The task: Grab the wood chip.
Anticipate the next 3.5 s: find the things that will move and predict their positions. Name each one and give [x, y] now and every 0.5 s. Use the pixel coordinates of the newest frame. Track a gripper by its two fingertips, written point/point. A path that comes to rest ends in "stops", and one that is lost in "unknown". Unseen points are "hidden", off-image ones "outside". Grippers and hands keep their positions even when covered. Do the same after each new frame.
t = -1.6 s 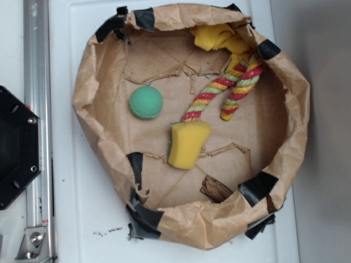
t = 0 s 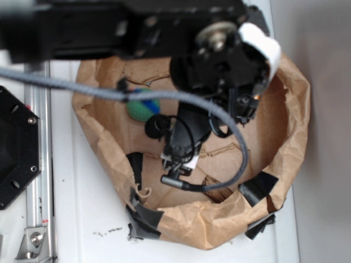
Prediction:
robot's right gripper: [209, 95]/[194, 150] [219, 108]/[195, 153] [217, 122]/[192, 165] [224, 144]/[198, 184] [224, 165]/[195, 203] [234, 186]/[205, 220] [235, 189]/[219, 212] [205, 132]/[199, 157]

